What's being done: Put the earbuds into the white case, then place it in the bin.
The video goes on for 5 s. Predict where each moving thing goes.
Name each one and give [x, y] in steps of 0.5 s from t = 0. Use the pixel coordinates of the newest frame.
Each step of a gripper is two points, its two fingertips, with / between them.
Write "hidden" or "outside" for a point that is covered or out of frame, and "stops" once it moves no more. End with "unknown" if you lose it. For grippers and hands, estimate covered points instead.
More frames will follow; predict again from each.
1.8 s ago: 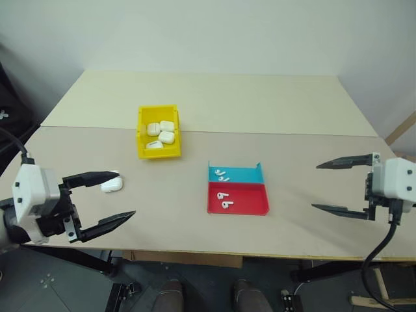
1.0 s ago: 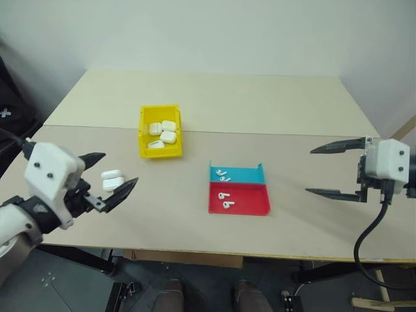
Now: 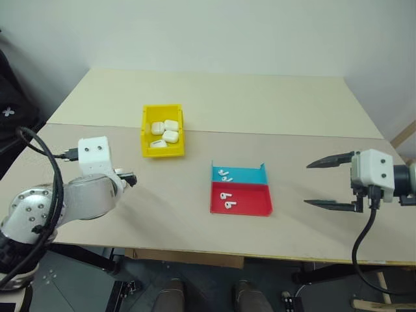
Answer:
white earbud charging case: [112, 181] [112, 181] [116, 179] [118, 179] [118, 179] [117, 179] [124, 165] [153, 144] [173, 159] [174, 177] [163, 203]
left gripper: [98, 177]/[132, 183] [96, 182]/[125, 184] [99, 182]/[128, 182] [103, 183]/[133, 182] [105, 183]/[135, 181] [105, 183]/[131, 181] [113, 171]/[135, 171] [143, 144]/[166, 151] [166, 152]/[187, 171] [168, 167]/[187, 192] [163, 190]/[175, 219]
right gripper: [306, 167]/[304, 201] [311, 172]/[307, 206] [315, 172]/[309, 206] [318, 172]/[312, 205] [320, 173]/[314, 207] [321, 174]/[314, 207] [321, 168]/[314, 201] [303, 166]/[302, 202] [276, 174]/[282, 210] [246, 180]/[251, 207] [229, 188]/[231, 207]

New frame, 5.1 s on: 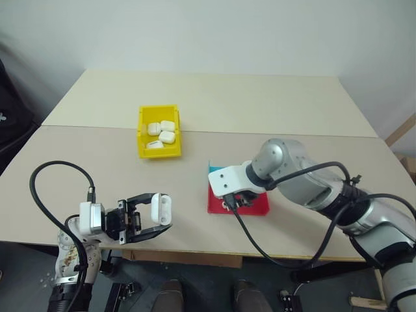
white earbud charging case: [161, 209] [161, 210] [162, 209] [162, 210] [162, 210] [162, 211] [162, 207] [187, 175] [216, 150] [220, 150] [224, 150]
white earbud: [227, 204] hidden hidden hidden hidden hidden hidden [245, 165] [255, 121] [259, 109] [239, 125]
left gripper: [162, 195]/[172, 225] [162, 195]/[172, 226] [162, 194]/[173, 224] [163, 196]/[174, 225] [163, 196]/[174, 226] [163, 196]/[174, 226] [162, 194]/[174, 222] [183, 163]/[202, 192] [212, 140]/[232, 167] [215, 140]/[236, 168] [218, 141]/[239, 169]
right gripper: [226, 190]/[228, 208] [226, 195]/[228, 210] [224, 196]/[226, 210] [223, 198]/[225, 209] [222, 199]/[224, 208] [222, 201]/[223, 207] [222, 198]/[224, 204] [243, 161]/[241, 170] [254, 114]/[250, 127] [255, 99]/[253, 116] [235, 116]/[233, 133]

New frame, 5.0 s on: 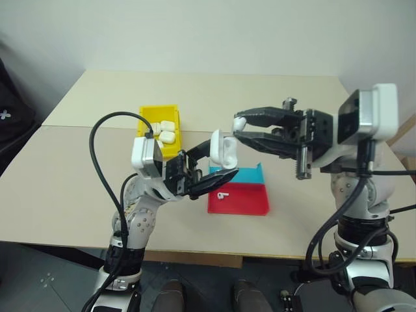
white earbud charging case: [224, 150] [224, 151] [207, 160] [190, 168] [165, 181] [165, 191] [166, 202] [168, 202] [169, 201] stops
white earbud: [239, 125] [229, 135] [212, 147] [194, 158] [168, 174] [168, 184] [168, 194] [170, 195] [171, 194] stops
white earbud: hidden [220, 173] [220, 173] [220, 173] [220, 173] [220, 173] [220, 173] [216, 175] [213, 177] stops
left gripper: [218, 141]/[239, 169] [218, 142]/[239, 171] [202, 150]/[221, 178] [186, 158]/[203, 184] [161, 170]/[177, 196] [162, 180]/[178, 206] [162, 190]/[179, 216] [165, 190]/[181, 216] [166, 190]/[182, 215] stops
right gripper: [235, 116]/[233, 133] [226, 126]/[225, 143] [232, 125]/[230, 144] [237, 124]/[235, 144] [239, 129]/[237, 150] [228, 146]/[228, 162] [218, 162]/[220, 174] [215, 168]/[218, 179] [211, 170]/[216, 181] [209, 170]/[213, 181] [207, 171]/[211, 182]

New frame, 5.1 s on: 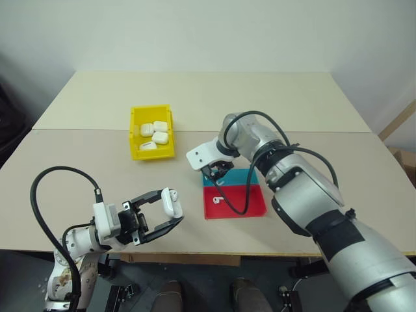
white earbud charging case: [172, 203] [172, 203] [171, 203] [172, 202] [172, 201] [173, 193] [205, 159] [215, 143] [219, 140] stops
white earbud: [174, 196] [174, 196] [173, 196] [174, 195] [174, 194] [174, 186] [207, 152] [218, 136] [223, 134] stops
white earbud: [210, 177] [209, 177] [211, 179] [211, 179] [211, 179] hidden [249, 119] [263, 110] [240, 134] [230, 141] [226, 146]
left gripper: [168, 190]/[184, 217] [168, 190]/[184, 217] [168, 190]/[183, 216] [168, 190]/[184, 215] [168, 190]/[184, 214] [168, 181]/[185, 207] [200, 148]/[218, 175] [209, 134]/[230, 160] [213, 131]/[234, 158] [214, 134]/[235, 161] [213, 135]/[235, 162]
right gripper: [207, 171]/[211, 182] [206, 171]/[210, 181] [207, 174]/[211, 183] [207, 174]/[211, 183] [207, 177]/[210, 183] [214, 160]/[216, 166] [250, 115]/[246, 123] [266, 102]/[260, 111] [243, 124]/[236, 135] [232, 131]/[226, 142] [226, 136]/[221, 150]

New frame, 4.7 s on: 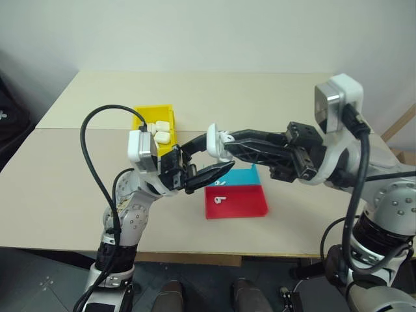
white earbud charging case: [220, 143] [219, 143] [218, 144] [220, 145] [224, 146] [224, 147] [223, 147] [217, 144] [194, 135] [159, 116] [156, 114]
white earbud: [227, 143] [225, 148] [224, 151] [225, 151] [229, 152] [229, 154] [228, 154] hidden hidden hidden hidden
left gripper: [214, 135]/[235, 162] [213, 135]/[234, 163] [213, 136]/[233, 163] [214, 136]/[233, 163] [219, 136]/[236, 161] [219, 138]/[236, 162] [218, 137]/[235, 162] [212, 133]/[228, 158] [188, 127]/[205, 147] [149, 118]/[170, 122] [140, 109]/[166, 110]
right gripper: [229, 134]/[224, 145] [223, 137]/[219, 154] [224, 135]/[221, 155] [237, 115]/[236, 130] [208, 117]/[208, 121] [197, 130]/[196, 134] [206, 133]/[206, 136] [222, 111]/[222, 114] [242, 95]/[242, 98] [253, 112]/[253, 114] [254, 120]/[254, 123]

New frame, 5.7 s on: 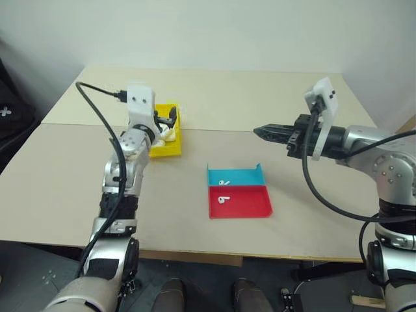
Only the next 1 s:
left gripper: [135, 109]/[174, 108] [140, 153]/[167, 166] [118, 188]/[140, 213]
right gripper: [254, 129]/[254, 132] [276, 179]/[276, 182] [317, 200]/[317, 203]

